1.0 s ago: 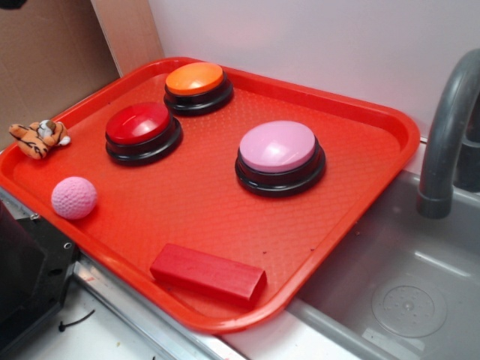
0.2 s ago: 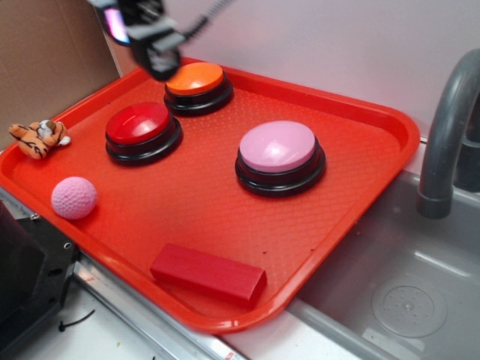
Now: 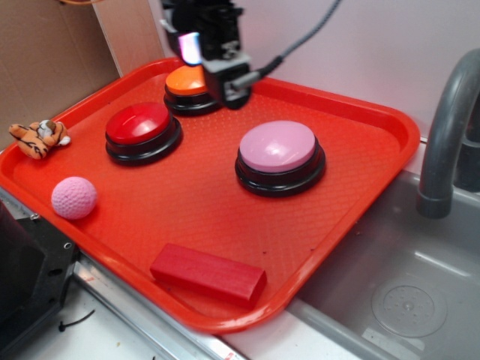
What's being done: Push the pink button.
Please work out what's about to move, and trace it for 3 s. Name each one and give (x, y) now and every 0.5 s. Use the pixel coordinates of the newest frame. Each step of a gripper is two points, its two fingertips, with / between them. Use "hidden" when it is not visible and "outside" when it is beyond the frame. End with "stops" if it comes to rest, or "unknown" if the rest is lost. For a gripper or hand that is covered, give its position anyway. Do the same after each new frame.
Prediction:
robot's right gripper: (210, 71)/(243, 102) (264, 102)/(296, 132) (255, 140)/(287, 169) (231, 112)/(263, 143) (219, 59)/(255, 89) (195, 29)/(234, 58) (169, 9)/(210, 37)

